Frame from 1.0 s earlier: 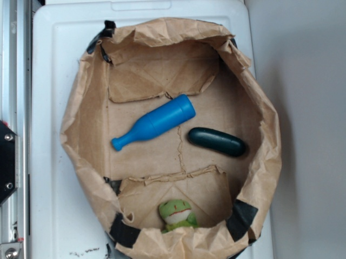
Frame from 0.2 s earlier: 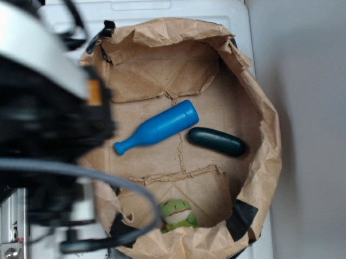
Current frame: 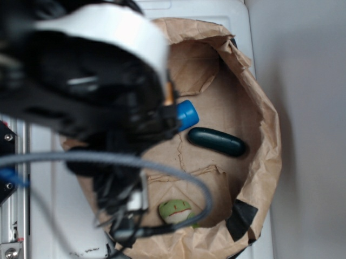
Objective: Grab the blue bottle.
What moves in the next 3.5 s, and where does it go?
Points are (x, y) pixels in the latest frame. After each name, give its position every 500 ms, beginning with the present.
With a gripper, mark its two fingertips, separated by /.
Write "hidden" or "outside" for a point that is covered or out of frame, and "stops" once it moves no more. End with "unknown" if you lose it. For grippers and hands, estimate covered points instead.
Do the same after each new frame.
blue plastic bottle: (158, 126) (158, 126) (158, 126) (158, 126) (158, 125) (156, 121) (154, 117) (141, 115)
black robot gripper: (125, 92)/(123, 161) (149, 84)/(146, 154) (151, 88)/(150, 152) (154, 98)/(159, 147) (156, 105)/(163, 141) (155, 106)/(161, 135) (155, 103)/(161, 132) (147, 98)/(150, 131)

